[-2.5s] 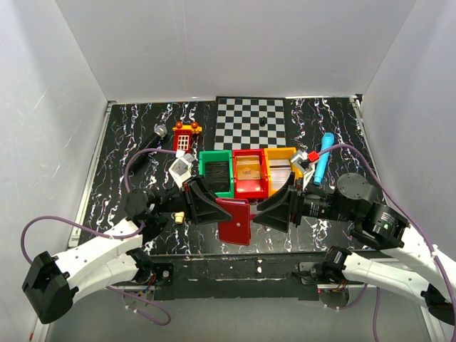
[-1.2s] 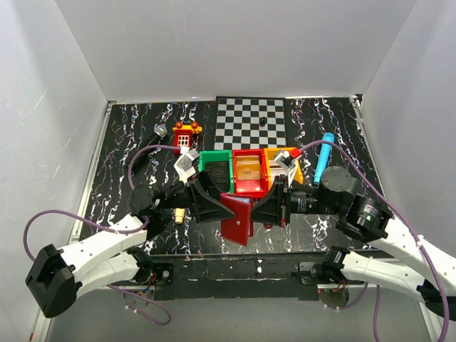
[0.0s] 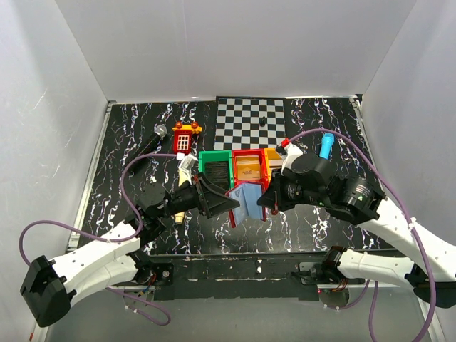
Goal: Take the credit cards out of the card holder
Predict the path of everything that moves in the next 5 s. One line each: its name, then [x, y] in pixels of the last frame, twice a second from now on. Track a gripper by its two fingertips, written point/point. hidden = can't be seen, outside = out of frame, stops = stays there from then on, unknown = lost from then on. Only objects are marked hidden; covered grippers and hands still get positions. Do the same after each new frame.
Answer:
red card holder: [247, 204] [240, 205] [239, 204] [236, 206] [234, 213] [236, 221] [238, 225] [238, 226] stops
silver credit card: [239, 204] [231, 206] [227, 205] [224, 207] [223, 214] [226, 222] [228, 225] stops
robot's left gripper: [237, 196]/[239, 202] [235, 203]/[237, 207] [234, 205]/[234, 205] [227, 206]/[228, 206] [229, 211]/[229, 211] [229, 222]/[230, 223] [234, 228]/[234, 228] [226, 227]/[233, 227] [211, 220]/[222, 221] [215, 224]/[221, 224] [216, 228]/[220, 228]
robot's right gripper: [259, 201]/[260, 201] [256, 203]/[256, 203] [256, 204]/[257, 204] [262, 204]/[268, 200] [236, 218]/[236, 218] [254, 217]/[254, 217] [252, 220]/[252, 220] [249, 227]/[249, 227] [252, 226]/[252, 226] [246, 219]/[250, 218] [245, 224]/[247, 224]

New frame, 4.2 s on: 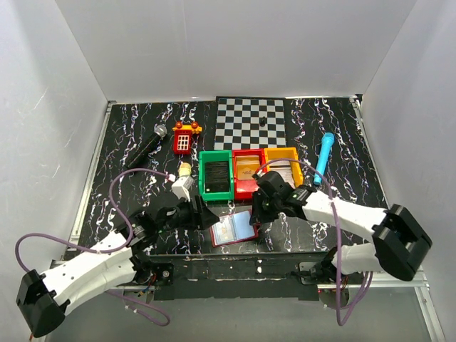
robot's left gripper: [209, 218]/[219, 219] [216, 227]/[221, 227] [219, 224]/[224, 224] [217, 217]/[224, 217] [223, 220]/[226, 221] [222, 223]/[222, 223] stops
robot's right gripper: [250, 222]/[252, 222] [244, 222]/[246, 221] [248, 229]/[251, 229] [244, 216]/[248, 215] [232, 213]/[239, 213] [235, 220]/[242, 221] [235, 223]/[241, 224] stops

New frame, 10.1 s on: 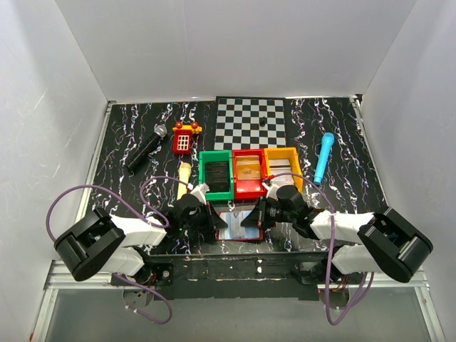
silver credit card: [236, 224] [244, 222] [249, 217] [253, 216] [247, 237] [246, 240] [246, 238] [246, 235] [247, 231] [247, 227] [270, 195]
robot's left gripper: [227, 225]/[227, 225] [224, 225]/[224, 225] [217, 215]/[228, 214] [204, 190]/[218, 193] [233, 215]/[234, 226] [237, 233]/[236, 236] [237, 235]/[237, 235] [237, 231]/[237, 231] [237, 230]/[237, 230] [235, 221]/[236, 231] [219, 201]/[226, 202]
robot's right gripper: [242, 222]/[242, 222] [249, 220]/[249, 220] [258, 211]/[258, 211] [255, 218]/[255, 218] [250, 236]/[250, 236] [248, 236]/[248, 236] [248, 237]/[248, 235] [247, 233]/[248, 229] [246, 227]/[247, 225] [248, 222]/[248, 222] [282, 180]/[282, 180]

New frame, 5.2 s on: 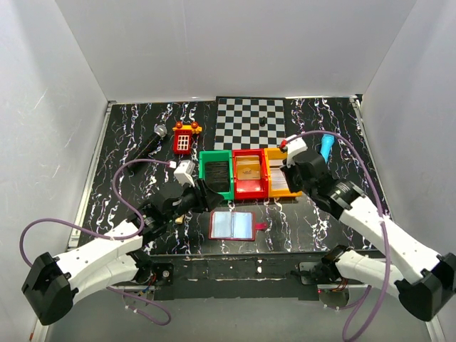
yellow bin: [284, 172] [284, 172] [284, 172] [284, 172] [283, 173] [283, 175] [282, 175] [283, 174] [283, 173] [275, 174] [274, 174]
robot's left gripper: [215, 196]/[223, 196] [212, 181]/[219, 179] [214, 186]/[220, 184] [218, 191]/[223, 189] [218, 191]/[224, 190] [212, 193]/[217, 191] [212, 192]/[216, 189] [212, 192]/[216, 190] [212, 192]/[215, 191] [205, 186]/[209, 185] [206, 187]/[207, 187]
robot's right gripper: [289, 174]/[289, 174] [284, 174]/[284, 174] [281, 179]/[281, 179] [284, 178]/[284, 178] [280, 185]/[280, 185] [281, 188]/[281, 188] [281, 189]/[281, 189] [282, 180]/[282, 180] [280, 178]/[280, 178] [270, 183]/[270, 183] [271, 179]/[271, 179]

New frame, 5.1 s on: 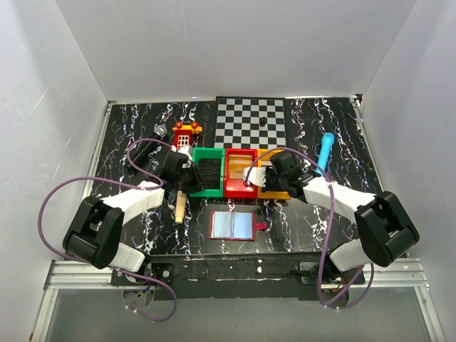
silver credit card: hidden [274, 179] [274, 179] [274, 176] [274, 171] stops
robot's right gripper: [271, 179]/[271, 179] [272, 170]/[272, 170] [272, 166]/[272, 166] [271, 167]/[271, 167] [274, 176]/[274, 176] [276, 186]/[276, 186] [272, 190]/[272, 190] [275, 184]/[275, 184] [275, 179]/[275, 179] [273, 173]/[273, 173] [272, 171]/[272, 171]

